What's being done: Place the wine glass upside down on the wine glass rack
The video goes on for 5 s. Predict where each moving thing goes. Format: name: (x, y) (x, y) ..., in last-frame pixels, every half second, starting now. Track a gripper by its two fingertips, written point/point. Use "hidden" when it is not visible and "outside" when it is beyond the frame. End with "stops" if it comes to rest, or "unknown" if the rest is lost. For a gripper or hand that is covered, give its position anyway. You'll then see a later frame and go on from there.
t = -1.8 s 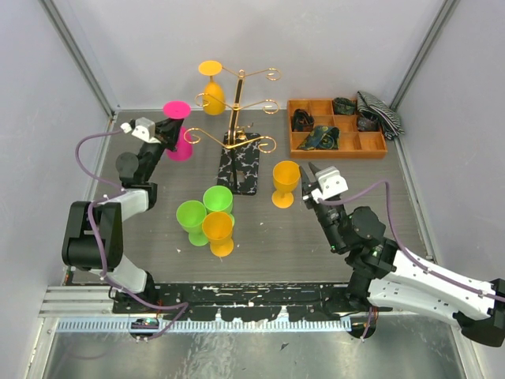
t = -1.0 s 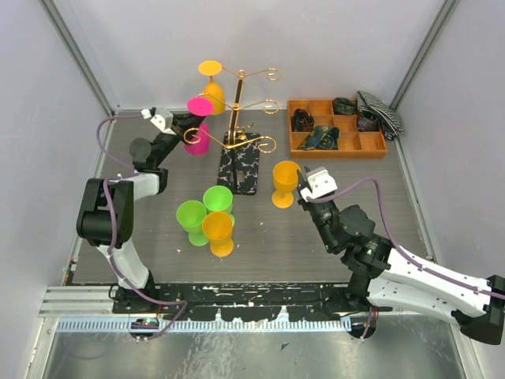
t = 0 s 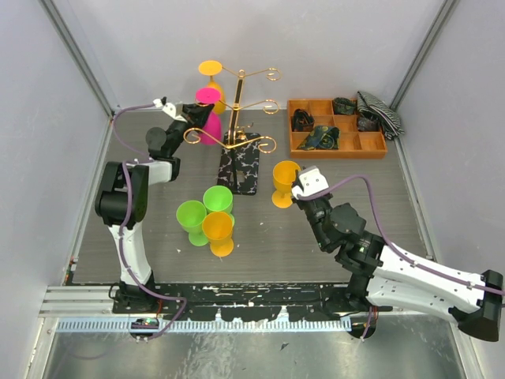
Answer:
orange wine glass: (285, 182) (285, 182) (285, 182) (285, 182) (285, 182) (285, 182) (285, 182) (285, 182) (285, 182) (287, 181) (300, 173)
robot's left gripper: (209, 100)/(211, 101) (198, 101)/(200, 102) (203, 105)/(205, 106) (202, 104)/(214, 112) (187, 118)/(205, 125) (175, 126)/(195, 132) (142, 107)/(166, 107) (136, 114)/(164, 114) (142, 120)/(168, 121) (144, 122)/(170, 122) (151, 124)/(175, 123)
robot's right gripper: (297, 169)/(302, 167) (292, 171)/(298, 169) (293, 173)/(299, 170) (294, 173)/(300, 170) (292, 173)/(313, 166) (303, 163)/(332, 161) (309, 158)/(339, 158) (295, 164)/(323, 164) (292, 169)/(316, 168) (301, 168)/(306, 168) (310, 169)/(310, 169)

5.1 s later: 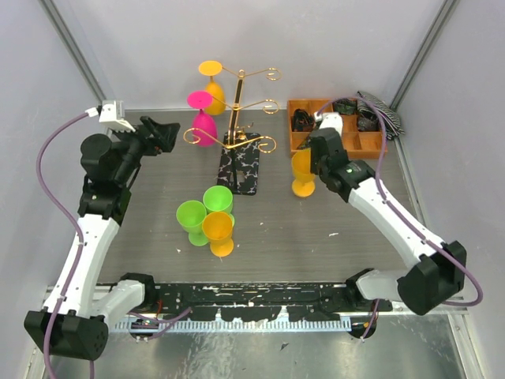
orange wine glass: (305, 171) (312, 101) (243, 102) (195, 120) (184, 128) (181, 132) (179, 136) (181, 133) (185, 128) (173, 148) (160, 167)
robot's left gripper: (155, 125)/(177, 123) (159, 117)/(173, 105) (177, 120)/(170, 99) (176, 124)/(163, 104) (178, 126)/(165, 106) (174, 119)/(170, 113) (177, 120)/(171, 111) (175, 110)/(173, 107) (173, 102)/(172, 101) (152, 114)/(153, 114) (158, 146)/(160, 147)
robot's right gripper: (322, 160)/(322, 160) (344, 91)/(344, 91) (256, 100)/(256, 100) (209, 124)/(209, 124) (197, 134)/(197, 134) (195, 137)/(195, 137) (196, 141)/(196, 141) (199, 141)/(199, 141) (214, 152)/(224, 143) (242, 159)/(274, 135) (274, 161)/(309, 142)

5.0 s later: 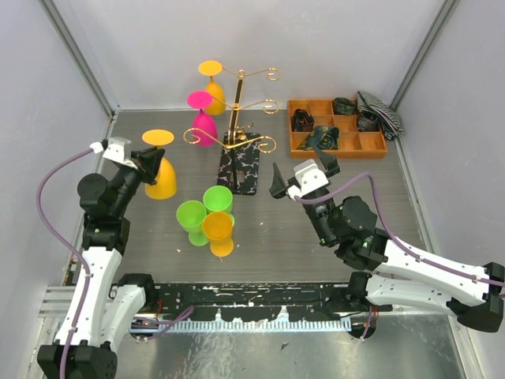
orange wine glass: (159, 169) (163, 164) (171, 164) (187, 163) (201, 157) (198, 149) (192, 148) (197, 154) stops
robot's left gripper: (159, 147)/(161, 148) (163, 152)/(165, 152) (163, 146)/(165, 146) (188, 149)/(190, 150) (201, 143)/(203, 144) (197, 134)/(199, 135) (186, 133)/(188, 134) (198, 142)/(200, 143) (183, 143)/(202, 153) (154, 152)/(179, 157) (138, 160)/(164, 162)
robot's right gripper: (275, 162)/(309, 143) (284, 164)/(319, 146) (288, 167)/(323, 149) (288, 168)/(323, 150) (291, 169)/(326, 151) (293, 169)/(328, 152) (290, 171)/(324, 153) (290, 170)/(324, 153) (288, 172)/(322, 154) (271, 165)/(305, 147) (254, 180)/(283, 160)

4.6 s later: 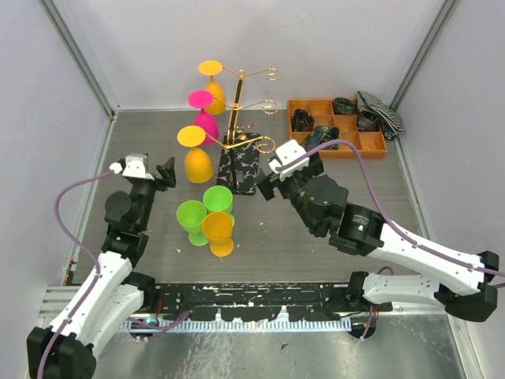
green wine glass: (193, 221) (193, 221) (193, 221) (193, 221) (193, 220) (180, 209) (152, 170) (179, 139) (192, 115) (184, 107) (187, 106)
robot's left gripper: (148, 154)/(172, 156) (142, 167)/(168, 171) (160, 199)/(181, 204) (165, 206)/(184, 209) (175, 209)/(182, 210) (167, 206)/(167, 206) (124, 160)/(124, 160) (148, 108)/(148, 108) (165, 122)/(165, 122) (157, 119)/(157, 119) (159, 120)/(159, 120)
robot's right gripper: (261, 168)/(294, 149) (254, 180)/(283, 161) (257, 179)/(287, 161) (259, 179)/(290, 161) (262, 178)/(293, 161) (263, 180)/(294, 164) (260, 180)/(291, 165) (229, 151)/(264, 140) (248, 105)/(274, 104) (219, 108)/(232, 110) (205, 103)/(216, 104)

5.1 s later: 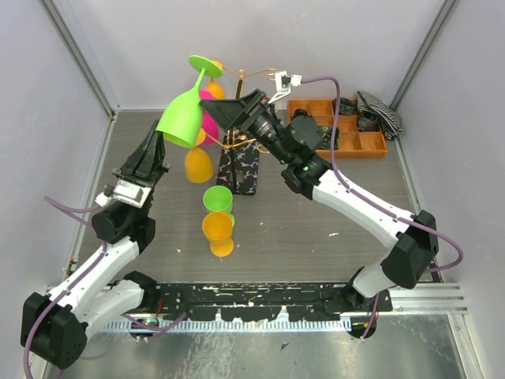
green wine glass: (187, 106) (188, 107) (188, 107) (189, 106) (196, 102) (233, 86) (276, 85) (298, 101) (292, 111) (281, 110) (274, 102)
robot's left gripper: (159, 120)/(159, 120) (160, 121)/(160, 121) (161, 121)/(161, 121) (162, 120)/(162, 120) (164, 118)/(166, 119) (167, 139)/(180, 145) (131, 94)/(156, 96) (136, 98)/(171, 97) (134, 115)/(169, 111) (152, 119)/(185, 119) (148, 116)/(182, 117)
robot's right gripper: (201, 101)/(212, 102) (197, 90)/(206, 89) (192, 84)/(198, 83) (190, 86)/(192, 86) (194, 81)/(195, 80) (214, 76)/(216, 75) (299, 50)/(303, 50) (307, 88)/(310, 87) (288, 101)/(291, 99) (279, 96)/(282, 94) (271, 92)/(273, 90)

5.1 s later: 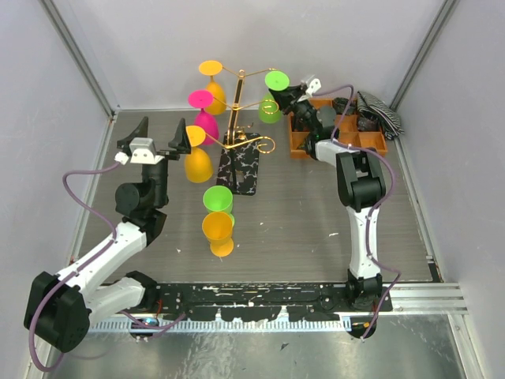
green wine glass: (272, 99) (265, 95) (261, 93) (269, 91) (275, 97) stops
robot's left gripper: (148, 117)/(182, 118) (148, 118)/(182, 119) (146, 120)/(181, 120) (146, 120)/(181, 120) (149, 120)/(183, 121) (150, 120)/(183, 121) (150, 120)/(184, 121) (161, 115)/(195, 121) (179, 134)/(207, 145) (184, 178)/(211, 184) (189, 189)/(216, 195)
robot's right gripper: (270, 88)/(272, 87) (261, 86)/(263, 84) (257, 82)/(260, 80) (268, 77)/(271, 76) (274, 84)/(277, 83) (267, 87)/(270, 85) (265, 101)/(274, 96) (286, 112)/(298, 108) (302, 113)/(317, 110) (318, 133)/(341, 132) (337, 145)/(363, 148)

